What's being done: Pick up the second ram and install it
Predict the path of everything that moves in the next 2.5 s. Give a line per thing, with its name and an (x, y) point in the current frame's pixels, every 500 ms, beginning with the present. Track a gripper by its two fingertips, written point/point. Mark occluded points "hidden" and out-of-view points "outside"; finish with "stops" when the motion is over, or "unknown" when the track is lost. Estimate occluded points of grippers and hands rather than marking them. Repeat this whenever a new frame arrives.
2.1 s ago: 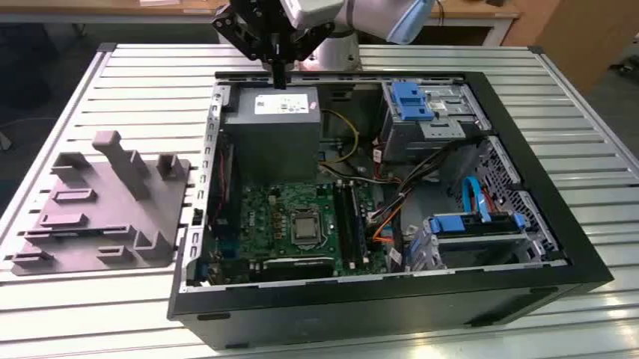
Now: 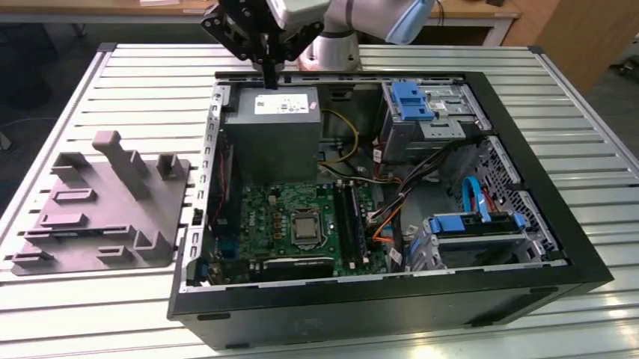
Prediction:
gripper: (274, 93)/(274, 93) (269, 94)/(269, 94) (265, 94)/(265, 94) (260, 94)/(260, 94) (257, 94)/(257, 94) (254, 94)/(254, 94)

